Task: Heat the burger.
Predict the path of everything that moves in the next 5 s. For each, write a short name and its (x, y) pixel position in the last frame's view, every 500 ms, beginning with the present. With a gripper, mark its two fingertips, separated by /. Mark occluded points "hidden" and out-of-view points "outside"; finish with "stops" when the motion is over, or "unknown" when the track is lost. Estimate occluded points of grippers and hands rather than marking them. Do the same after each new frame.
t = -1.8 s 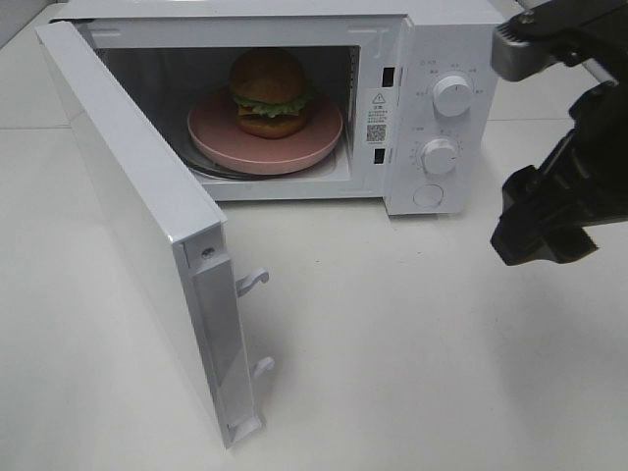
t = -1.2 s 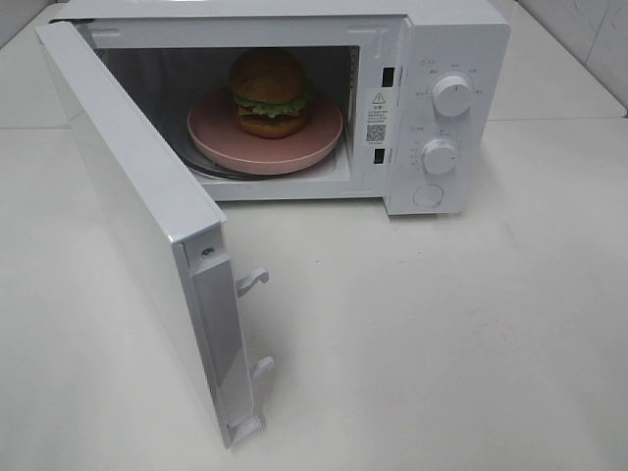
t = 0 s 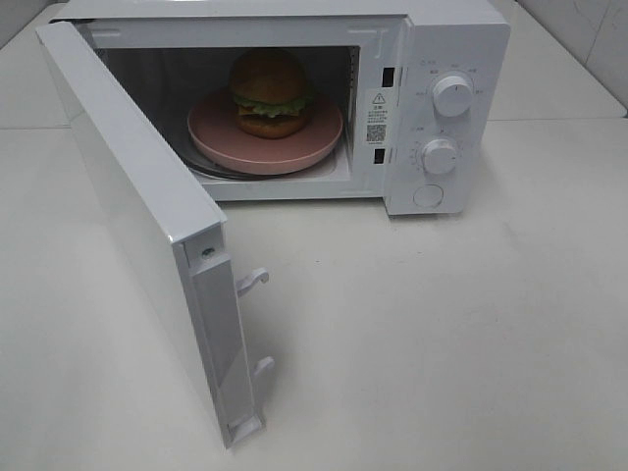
white microwave door: (149, 222) (149, 222) (149, 222) (149, 222) (149, 222) (149, 222) (149, 222) (149, 222) (149, 222) (149, 222) (214, 177)
left gripper: outside outside outside outside outside outside outside outside outside (71, 139)/(88, 199) (137, 132)/(154, 188)

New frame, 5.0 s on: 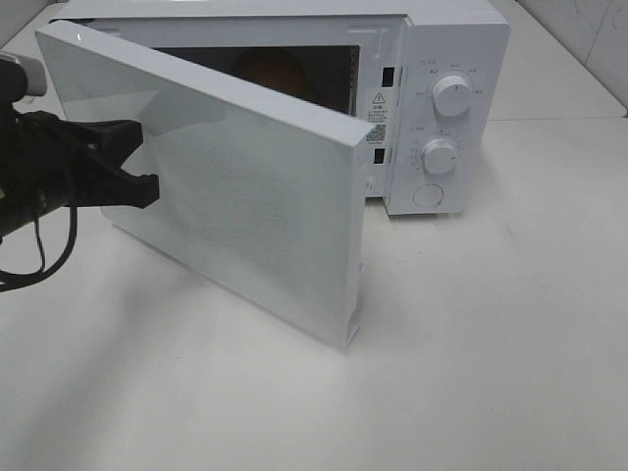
white microwave door: (214, 177) (238, 128) (238, 125) stops
left gripper: (137, 132)/(154, 188) (191, 113)/(211, 165) (248, 101)/(268, 151) (302, 89)/(321, 138) (335, 80)/(357, 128) (372, 93)/(400, 136) (392, 128)/(412, 173) (352, 155)/(350, 207) (271, 165)/(267, 230) (148, 127)/(154, 208) (6, 86)/(24, 180)

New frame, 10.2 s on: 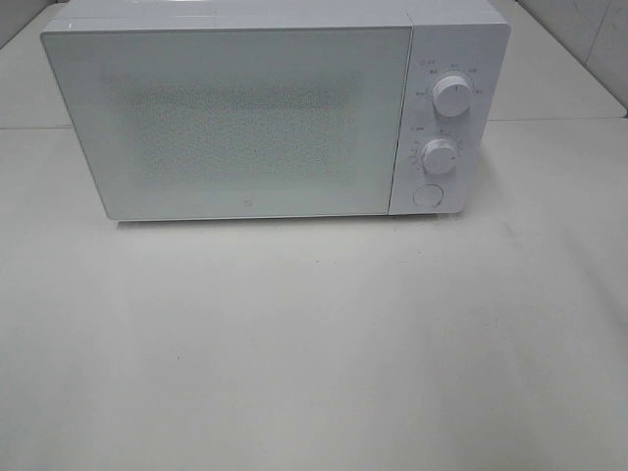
right gripper: outside (610, 71)/(626, 83) (553, 118)/(625, 127) (501, 135)/(580, 145) (451, 144)/(525, 157) (433, 139)/(503, 149) (416, 142)/(484, 148) (398, 154)/(467, 156) (395, 155)/(465, 156) (398, 153)/(463, 156) (421, 152)/(457, 156)

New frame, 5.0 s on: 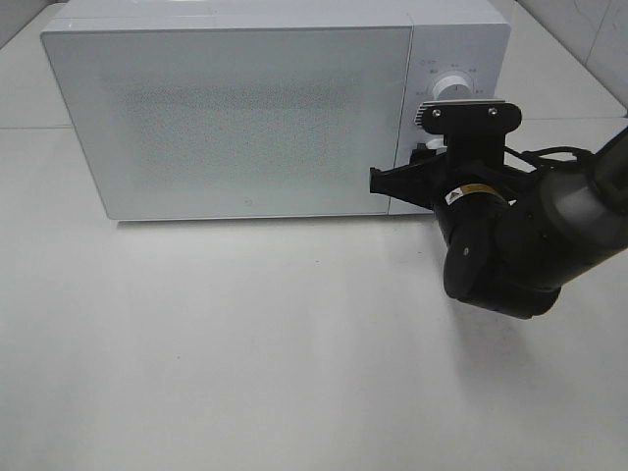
right gripper: (421, 152)/(457, 156) (426, 146)/(454, 165) (437, 140)/(442, 173) (442, 138)/(437, 175) (439, 137)/(434, 181) (425, 130)/(423, 204) (412, 120)/(427, 202) (385, 143)/(438, 194) (382, 143)/(428, 182) (443, 165)/(478, 198) (548, 201)/(567, 231)

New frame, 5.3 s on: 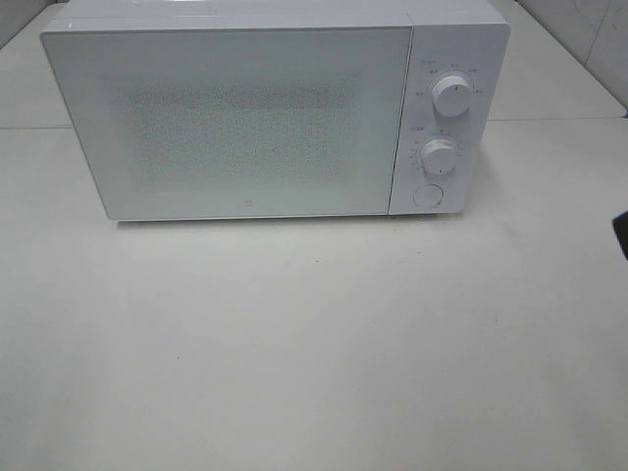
right gripper: (617, 225)/(626, 253) outside outside outside outside outside outside outside outside outside (612, 167)/(626, 183)

